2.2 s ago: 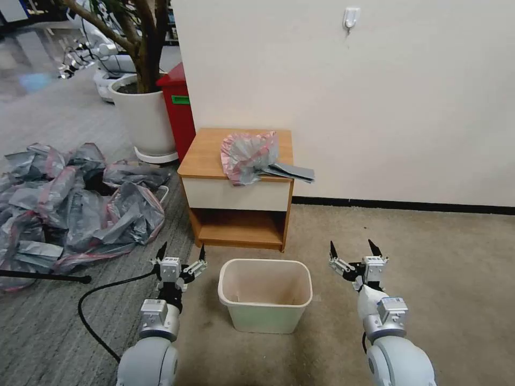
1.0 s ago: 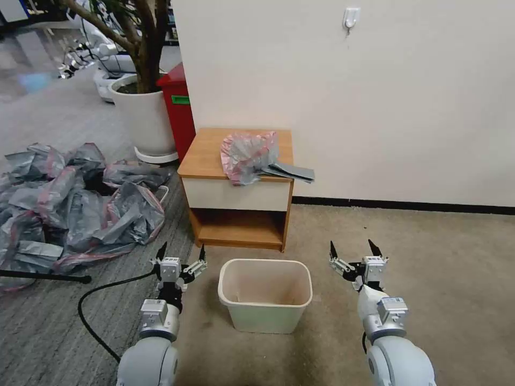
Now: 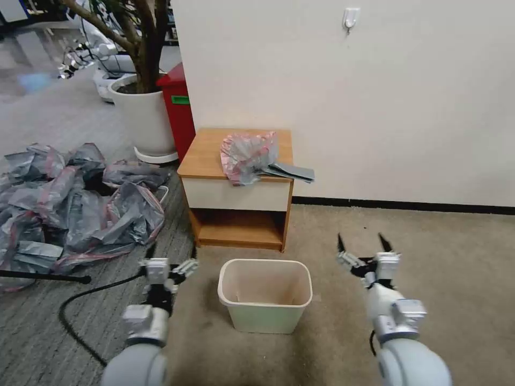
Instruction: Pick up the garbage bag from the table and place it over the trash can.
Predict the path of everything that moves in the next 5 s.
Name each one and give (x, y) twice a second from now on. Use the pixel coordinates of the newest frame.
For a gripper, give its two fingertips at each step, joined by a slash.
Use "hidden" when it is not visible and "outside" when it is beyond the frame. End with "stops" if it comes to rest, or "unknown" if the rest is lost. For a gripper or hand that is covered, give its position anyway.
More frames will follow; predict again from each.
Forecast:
gray garbage bag with pink drawstring: (257, 159) (257, 159) (257, 159) (257, 159) (257, 159) (257, 159) (257, 159) (257, 159) (257, 159) (257, 160) (248, 192)
robot's left gripper: (150, 242)/(190, 241) (144, 244)/(184, 241) (149, 247)/(188, 246) (150, 252)/(189, 251) (154, 253)/(192, 253) (152, 254)/(190, 254) (142, 256)/(181, 255) (140, 258)/(180, 257) (140, 258)/(180, 258) (140, 259)/(180, 259) (145, 261)/(184, 261)
robot's right gripper: (384, 232)/(343, 232) (387, 217)/(345, 218) (384, 219)/(343, 220) (353, 227)/(327, 213) (318, 216)/(313, 190) (304, 197)/(299, 171) (302, 185)/(297, 159) (304, 185)/(298, 160) (300, 177)/(296, 160) (299, 172)/(297, 164) (300, 168)/(300, 168)

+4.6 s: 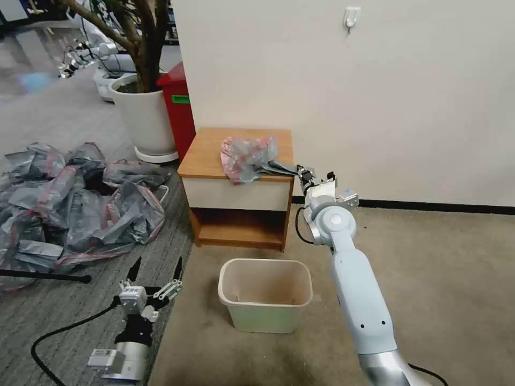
gray garbage bag with pink drawstring: (257, 160) (245, 200) (233, 240) (225, 270) (223, 278) (223, 277) (233, 279) (236, 279) (238, 278) (235, 277) (229, 275)
robot's left gripper: (141, 260)/(181, 260) (146, 261)/(185, 261) (149, 260)/(188, 259) (148, 257)/(187, 257) (150, 255)/(189, 254) (153, 255)/(191, 255) (158, 254)/(196, 254) (163, 252)/(201, 255) (219, 253)/(252, 272) (241, 269)/(273, 282) (220, 271)/(253, 278)
robot's right gripper: (299, 172)/(298, 166) (300, 168)/(300, 168) (287, 192)/(287, 192) (259, 259)/(259, 259) (269, 268)/(269, 268) (278, 275)/(271, 272) (299, 275)/(275, 267) (309, 272)/(281, 263) (314, 268)/(286, 259) (322, 272)/(296, 262) (320, 274)/(295, 265)

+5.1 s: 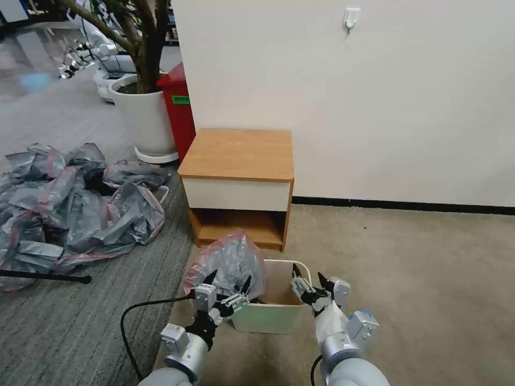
gray garbage bag with pink drawstring: (228, 274) (224, 273) (230, 274) (232, 274) (233, 274) (236, 274) (236, 276) (236, 276) (239, 279) stops
robot's left gripper: (217, 273)/(250, 278) (206, 276)/(239, 278) (206, 277)/(232, 278) (210, 279)/(232, 280) (209, 279)/(231, 279) (214, 278)/(232, 277) (216, 280)/(231, 280) (217, 278)/(231, 277) (221, 282)/(234, 281) (228, 285)/(232, 284) (227, 279)/(229, 279)
robot's right gripper: (320, 275)/(295, 266) (320, 275)/(299, 268) (318, 275)/(300, 268) (319, 275)/(301, 269) (322, 275)/(304, 269) (325, 275)/(308, 269) (327, 275)/(311, 269) (329, 276)/(312, 270) (333, 277)/(317, 271) (337, 276)/(320, 270) (320, 253)/(302, 254)

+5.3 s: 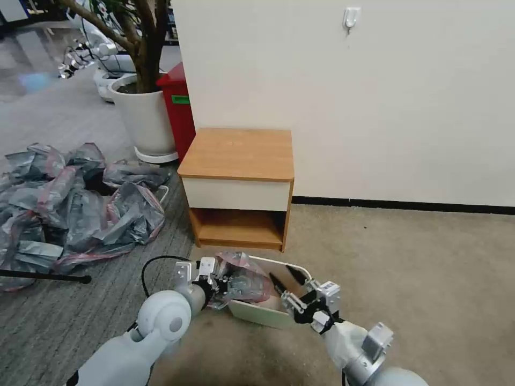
gray garbage bag with pink drawstring: (241, 283) (243, 285) (244, 286) (245, 289) (246, 291) (248, 295) (254, 294) (259, 291) (262, 286) (264, 280) (264, 275)
pale green trash can: (265, 292) (268, 293) (271, 294) (273, 297) (274, 301) (277, 307) (279, 309) (279, 308) (275, 299) (268, 287) (267, 279)
robot's left gripper: (228, 275)/(229, 275) (231, 276)/(232, 276) (232, 278)/(233, 278) (233, 281)/(234, 281) (235, 284)/(236, 284) (237, 288)/(238, 288) (240, 297)/(241, 297) (240, 289)/(241, 290) (235, 273)/(236, 273) (230, 262)/(232, 262) (228, 251)/(229, 251)
robot's right gripper: (288, 270)/(271, 278) (281, 279)/(265, 286) (280, 278)/(263, 286) (269, 281)/(263, 284) (265, 281)/(264, 281) (264, 271)/(264, 271) (279, 254)/(279, 254) (300, 268)/(300, 268) (311, 270)/(310, 270) (316, 274)/(316, 274) (318, 276)/(318, 276)

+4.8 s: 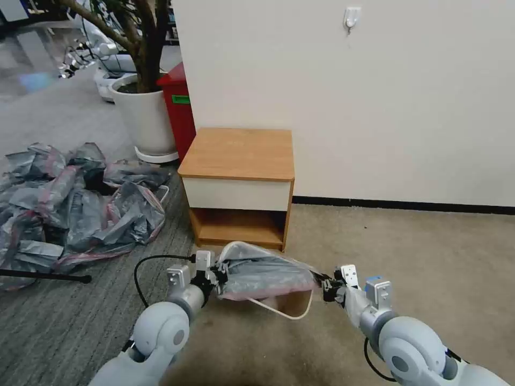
gray garbage bag with pink drawstring: (264, 276) (265, 274) (266, 272) (266, 268) (266, 265) (266, 261) (265, 256) (267, 253) (270, 253) (273, 255) (275, 256)
pale green trash can: (266, 280) (267, 278) (269, 277) (269, 272) (267, 269) (265, 264) (265, 260) (267, 257) (269, 258) (272, 260) (274, 261)
robot's right gripper: (318, 275)/(318, 275) (319, 275)/(319, 275) (315, 280)/(315, 280) (328, 270)/(314, 272) (346, 259)/(314, 265) (350, 252)/(317, 259) (353, 240)/(319, 241) (310, 270)/(289, 259) (295, 272)/(277, 261) (295, 265)/(278, 254) (286, 257)/(280, 253)

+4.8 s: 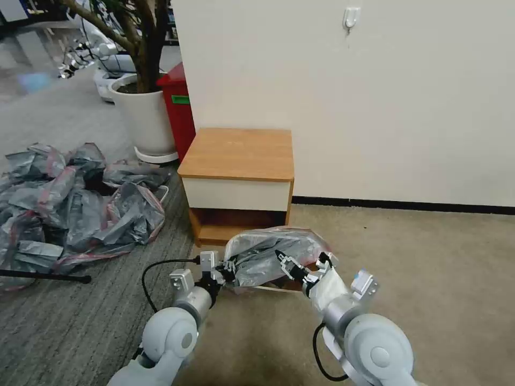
gray garbage bag with pink drawstring: (275, 257) (275, 255) (271, 252) (268, 248) (266, 244) stops
pale green trash can: (274, 261) (274, 260) (270, 256) (264, 249) (260, 243) (260, 244) (261, 244) (260, 243) stops
robot's left gripper: (236, 254)/(237, 254) (238, 253)/(239, 253) (234, 251)/(234, 251) (226, 246)/(226, 245) (223, 242)/(224, 241) (222, 242)/(223, 241) (225, 242)/(225, 242) (223, 243)/(224, 243) stops
robot's right gripper: (289, 260)/(277, 252) (283, 255)/(283, 255) (288, 253)/(288, 253) (293, 259)/(293, 259) (298, 264)/(298, 264) (302, 265)/(301, 265) (299, 271)/(299, 271) (306, 270)/(306, 270) (309, 271)/(308, 270) (324, 272)/(310, 266) (338, 275)/(309, 266)

